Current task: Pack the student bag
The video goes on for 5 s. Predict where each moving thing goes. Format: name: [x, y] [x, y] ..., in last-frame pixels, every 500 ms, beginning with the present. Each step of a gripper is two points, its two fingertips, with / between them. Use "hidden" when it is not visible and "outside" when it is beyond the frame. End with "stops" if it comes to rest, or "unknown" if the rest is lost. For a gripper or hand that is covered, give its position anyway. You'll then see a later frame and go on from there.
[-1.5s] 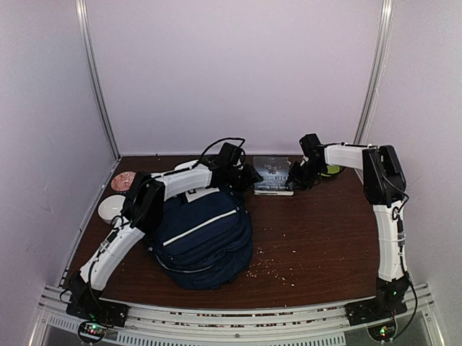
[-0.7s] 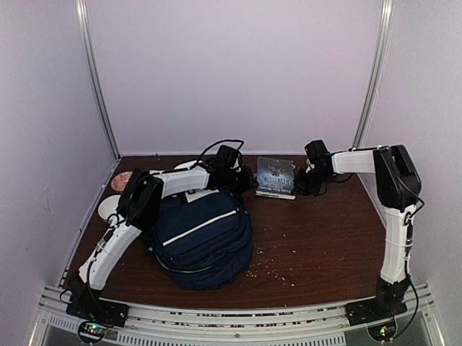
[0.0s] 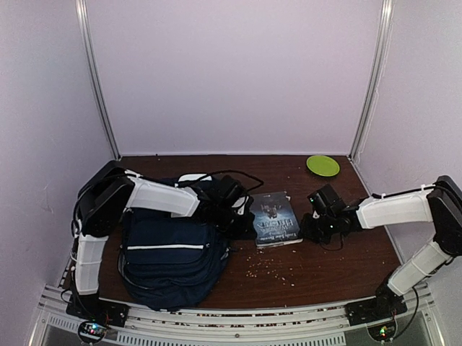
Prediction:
blue Wuthering Heights book: [275, 219] [273, 223] [271, 226] [270, 228] [272, 230] [276, 233] [280, 237] [280, 245] [286, 249] [288, 249] [287, 245]
robot's left gripper: [257, 238]/[257, 238] [246, 272]/[249, 273] [244, 196]/[263, 198] [244, 217]/[265, 220] [252, 224]/[265, 225] [264, 229]/[266, 228] [265, 228]/[266, 228] [266, 228]/[266, 228] [267, 241]/[267, 241] [265, 247]/[265, 247] [263, 248]/[264, 248]
robot's right gripper: [298, 235]/[301, 236] [292, 251]/[305, 254] [294, 224]/[309, 230] [293, 227]/[308, 235] [294, 226]/[310, 236] [292, 227]/[305, 236] [291, 234]/[302, 243] [289, 243]/[300, 253] [300, 241]/[310, 251] [301, 235]/[310, 246] [297, 227]/[306, 238]

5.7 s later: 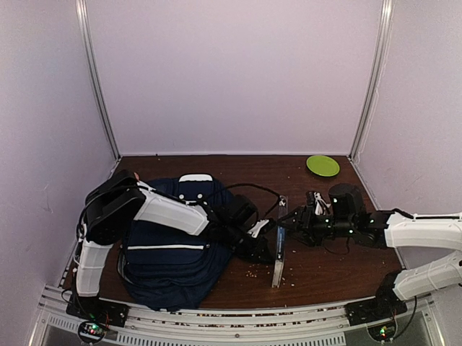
blue Wuthering Heights book: [280, 241] [283, 243] [289, 246] [299, 232] [297, 230] [287, 236] [280, 237] [275, 244] [276, 221] [276, 196] [297, 212]
robot's left gripper: [271, 263]/[271, 263] [271, 263]/[272, 263] [272, 261]/[273, 261] [257, 212]/[271, 215] [242, 171]/[246, 199] [254, 190]/[245, 219] [260, 206]/[253, 224] [256, 216]/[253, 222] [246, 173]/[244, 176] [238, 170]/[235, 176] [171, 217]/[191, 235]
robot's right gripper: [277, 223]/[287, 233] [272, 227]/[287, 233] [287, 247]/[293, 248] [307, 233]/[313, 233] [308, 241]/[310, 237] [299, 254]/[300, 249] [294, 251]/[294, 245] [299, 239]/[299, 219] [309, 222]/[307, 210] [309, 209]/[308, 207] [319, 222]/[322, 220]

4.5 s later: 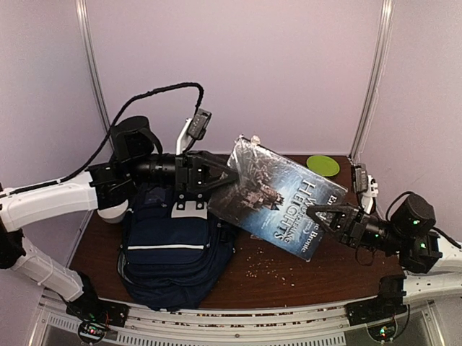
blue Wuthering Heights book: [276, 197] [299, 214] [305, 220] [308, 219] [313, 216] [322, 212] [331, 212] [334, 213] [334, 214] [333, 215] [311, 215]
navy backpack with white trim: [178, 239] [178, 239] [178, 239] [188, 232] [200, 218] [209, 208] stops
robot's left gripper: [238, 170]/[235, 176] [171, 217]/[191, 235] [167, 251]/[188, 277] [199, 233]/[199, 233] [241, 175]/[241, 175] [222, 167]/[241, 183] [252, 205]/[266, 221] [247, 205]/[261, 219] [248, 209]/[262, 222] [252, 223]/[255, 226] [234, 176]/[234, 176]
robot's right gripper: [309, 209]/[308, 207] [319, 222]/[322, 220] [323, 226]/[326, 224] [324, 226]/[328, 224] [330, 220]/[334, 218] [332, 216]/[337, 215] [344, 217]/[349, 217] [345, 218]/[350, 218] [345, 219]/[350, 218] [344, 219]/[349, 219] [340, 214]/[344, 214]

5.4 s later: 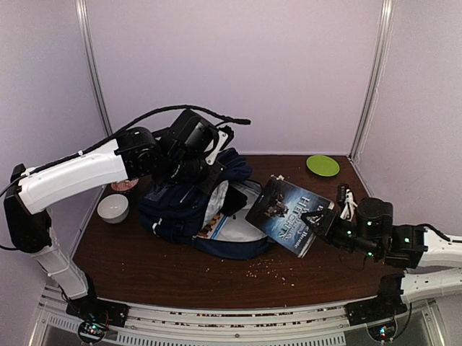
blue Wuthering Heights book: [289, 216] [254, 218] [223, 206] [204, 212] [209, 217] hidden hidden hidden hidden hidden hidden
robot's left gripper: [217, 173]/[217, 173] [217, 177]/[217, 177] [215, 179]/[215, 179] [218, 185]/[218, 185] [215, 182]/[215, 182] [222, 171]/[222, 171] [220, 173]/[220, 173] [201, 177]/[216, 184] [179, 201]/[199, 210] [180, 210]/[200, 217] [172, 228]/[191, 233]
robot's right gripper: [304, 216]/[307, 219] [268, 218]/[271, 222] [241, 209]/[244, 214] [217, 196]/[221, 206] [219, 197]/[234, 217] [239, 218]/[244, 222] [226, 207]/[240, 220] [257, 213]/[276, 223] [255, 216]/[271, 224] [266, 236]/[268, 237] [267, 229]/[280, 231]

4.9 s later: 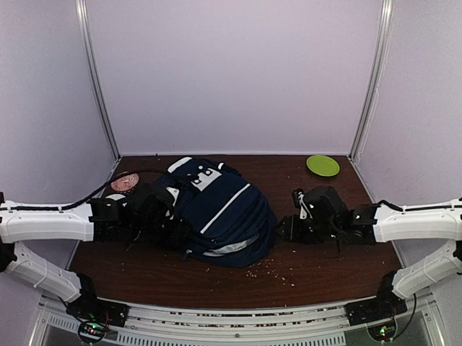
robot's left gripper: [175, 222]/[195, 228] [172, 253]/[190, 257] [176, 256]/[197, 260] [185, 257]/[199, 260] [190, 259]/[193, 260] [194, 263]/[194, 263] [209, 260]/[209, 260] [233, 258]/[234, 258] [258, 248]/[267, 257] [223, 231]/[239, 249] [197, 228]/[216, 243]
robot's right gripper: [273, 231]/[284, 233] [256, 234]/[268, 235] [262, 233]/[275, 235] [264, 233]/[276, 234] [263, 233]/[275, 234] [262, 236]/[274, 238] [262, 234]/[275, 238] [273, 222]/[287, 229] [284, 229]/[298, 235] [269, 240]/[284, 240] [252, 251]/[267, 248]

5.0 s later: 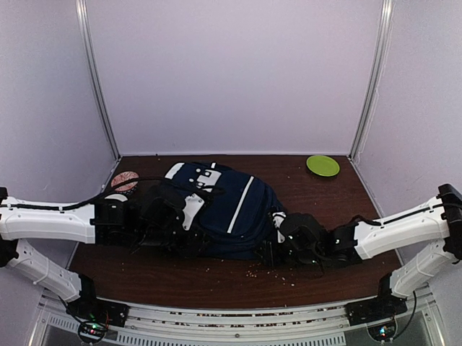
robot's left gripper: [196, 228]/[216, 243] [197, 230]/[217, 246] [199, 230]/[218, 245] [204, 231]/[224, 246] [232, 236]/[248, 255] [238, 240]/[252, 259] [245, 248]/[245, 248] [242, 246]/[242, 246] [239, 246]/[239, 246] stops
robot's right gripper: [252, 252]/[267, 248] [251, 257]/[263, 253] [254, 253]/[259, 252] [256, 253]/[259, 252] [258, 254]/[261, 253] [259, 256]/[262, 255] [261, 254]/[262, 253] [254, 252]/[263, 250] [248, 242]/[258, 241] [251, 238]/[260, 239] [257, 238]/[270, 237]

